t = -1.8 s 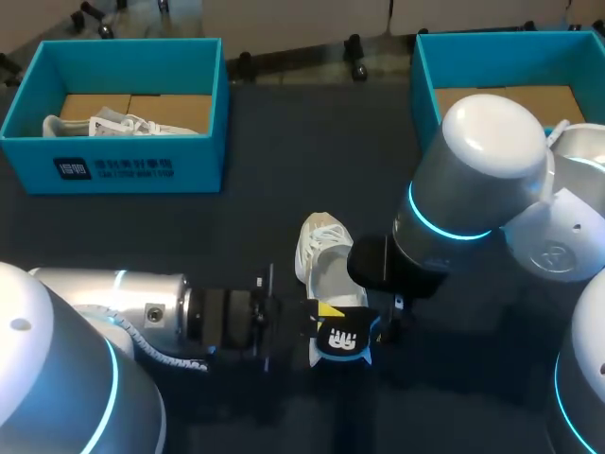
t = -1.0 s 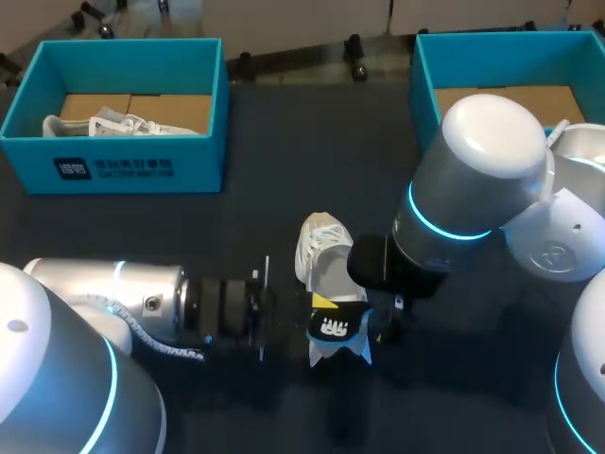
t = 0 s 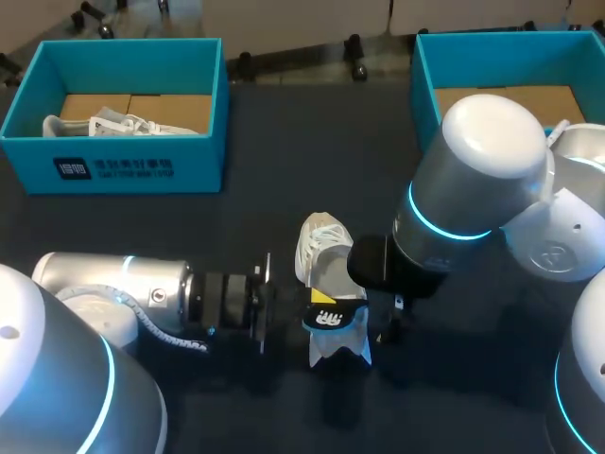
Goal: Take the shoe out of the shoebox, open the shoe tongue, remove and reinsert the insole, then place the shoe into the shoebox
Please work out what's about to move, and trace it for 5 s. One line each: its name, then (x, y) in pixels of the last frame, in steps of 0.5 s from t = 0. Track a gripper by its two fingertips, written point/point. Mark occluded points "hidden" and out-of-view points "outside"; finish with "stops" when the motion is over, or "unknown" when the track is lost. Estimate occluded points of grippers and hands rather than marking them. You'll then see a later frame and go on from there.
black insole with blue edge: (335, 314) (338, 312) (341, 310) (343, 306) (346, 304) (343, 308) (341, 310) (342, 306) (341, 300) (340, 295) (340, 293)
robot's left gripper: (334, 306)/(334, 310) (337, 306)/(337, 309) (338, 303)/(338, 307) (338, 300)/(338, 303) (342, 297)/(342, 301) (339, 291)/(338, 307) (343, 289)/(342, 309) (349, 292)/(348, 312) (354, 303)/(354, 307) stops

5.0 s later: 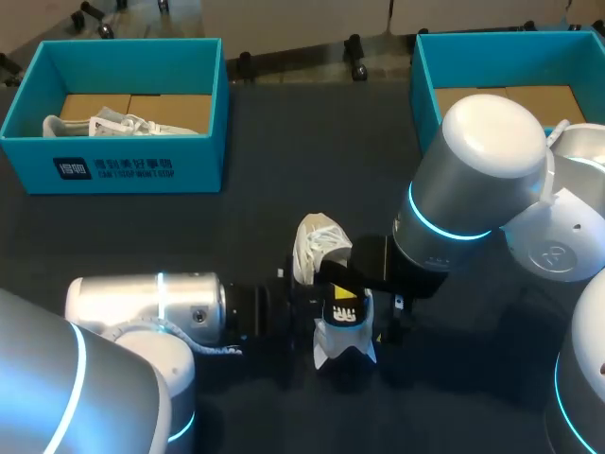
robot's left gripper: (354, 299)/(354, 302) (356, 293)/(356, 306) (353, 296)/(353, 311) (350, 309)/(350, 312) (353, 301)/(353, 304) (355, 293)/(355, 296) (352, 287)/(353, 307) (348, 308)/(348, 311) (356, 302)/(356, 306) (360, 294)/(360, 303) (352, 293)/(352, 306)

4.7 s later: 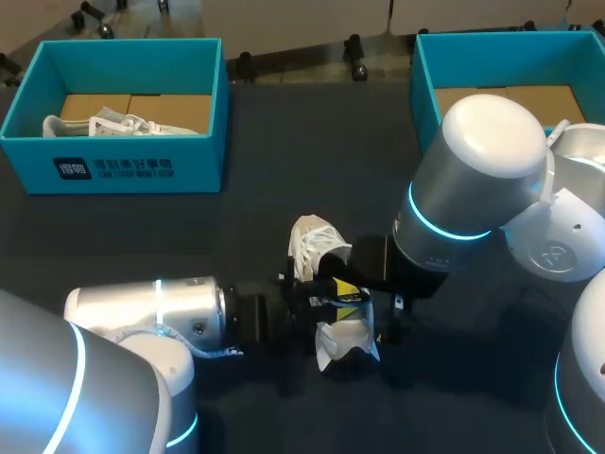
robot's left gripper: (357, 293)/(357, 304) (351, 298)/(351, 310) (349, 306)/(349, 309) (354, 301)/(354, 304) (346, 299)/(346, 309) (344, 307)/(344, 309) (353, 301)/(352, 313) (341, 305)/(340, 312) (346, 306)/(346, 308) (344, 297)/(341, 314) (329, 294)/(321, 320)

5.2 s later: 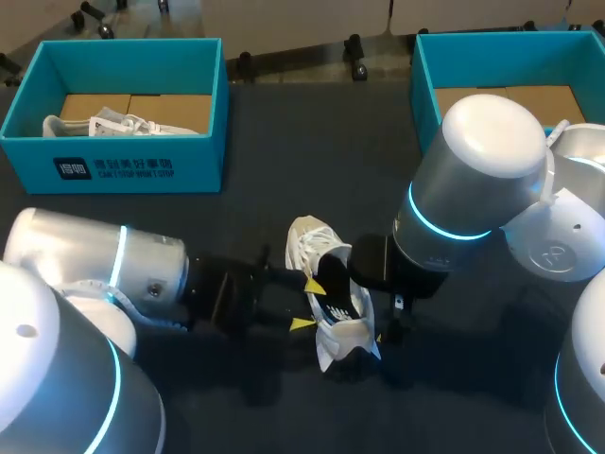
robot's left gripper: (322, 294)/(313, 318) (300, 289)/(286, 311) (284, 285)/(265, 301) (284, 276)/(267, 285) (276, 271)/(275, 271) (280, 278)/(279, 278) (299, 294)/(298, 294) (312, 309)/(311, 308) (317, 319)/(316, 319) (325, 317)/(324, 317) (325, 321)/(324, 321)
robot's right gripper: (384, 339)/(386, 291) (396, 343)/(395, 295) (446, 340)/(439, 290) (494, 328)/(492, 279) (513, 332)/(510, 281) stops

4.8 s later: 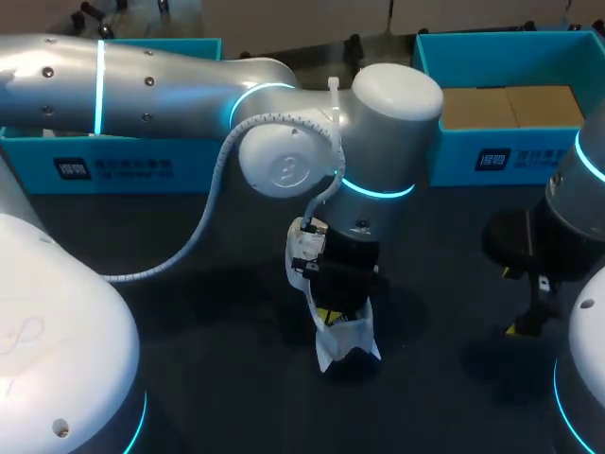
robot's left gripper: (326, 319)/(325, 319) (330, 324)/(329, 324) (336, 318)/(335, 318) (321, 327)/(320, 327) (339, 323)/(338, 323) (322, 328)/(321, 328) (336, 334)/(335, 334) (342, 316)/(341, 316) (330, 335)/(329, 335) (344, 326)/(343, 326) (322, 327)/(321, 327)

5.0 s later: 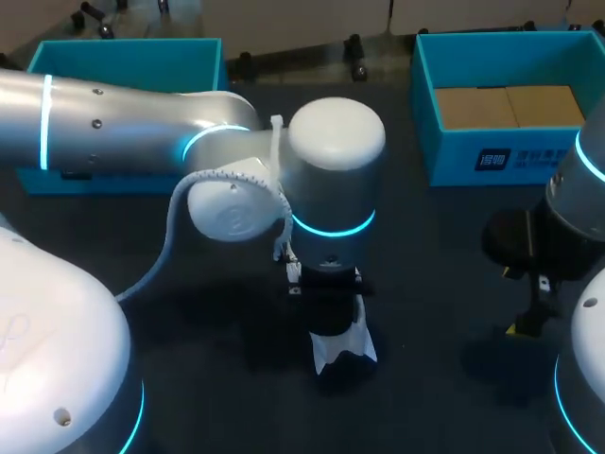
robot's left gripper: (322, 327)/(321, 327) (336, 332)/(335, 332) (339, 313)/(338, 313) (335, 312)/(334, 312) (346, 304)/(333, 307) (363, 297)/(314, 309) (362, 286)/(312, 300) (361, 269)/(311, 284) (363, 235)/(314, 252) (340, 218)/(310, 227) (327, 264)/(312, 268)

